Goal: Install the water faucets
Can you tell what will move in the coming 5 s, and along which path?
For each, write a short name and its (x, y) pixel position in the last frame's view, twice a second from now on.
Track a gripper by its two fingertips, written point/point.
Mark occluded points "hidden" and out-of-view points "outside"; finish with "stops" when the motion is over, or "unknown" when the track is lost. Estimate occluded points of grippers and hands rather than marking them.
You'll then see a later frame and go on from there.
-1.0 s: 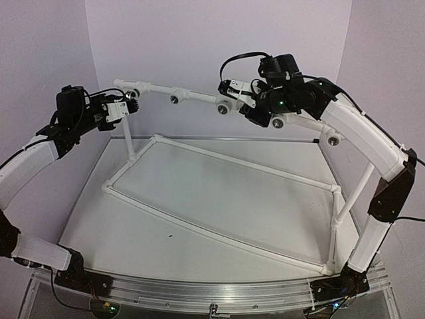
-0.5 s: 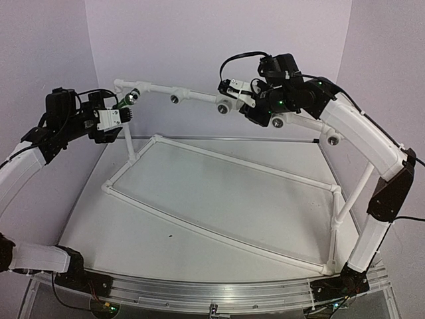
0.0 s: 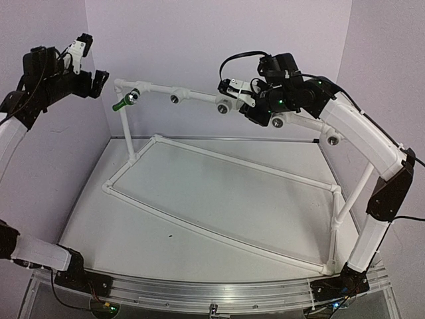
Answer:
left gripper: (101, 73)/(109, 74) (108, 91)/(100, 116) (105, 87)/(114, 115) (116, 86)/(121, 111) (127, 88)/(127, 107) (131, 99)/(129, 103) (130, 102)/(127, 100) (120, 109)/(116, 102) (107, 109)/(98, 109) (107, 107)/(93, 129) (106, 95)/(116, 122)

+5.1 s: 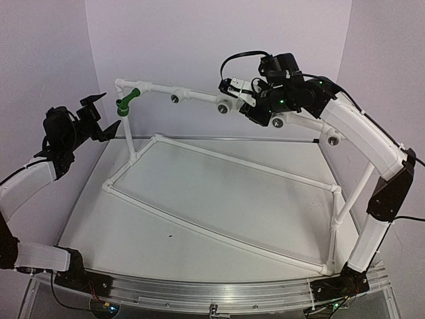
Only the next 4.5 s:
left gripper: (106, 93)/(121, 120) (119, 90)/(131, 112) (123, 94)/(125, 105) (125, 96)/(123, 104) (128, 98)/(125, 102) (127, 100)/(121, 101) (123, 103)/(114, 104) (119, 105)/(107, 106) (112, 93)/(100, 97) (106, 102)/(82, 113)

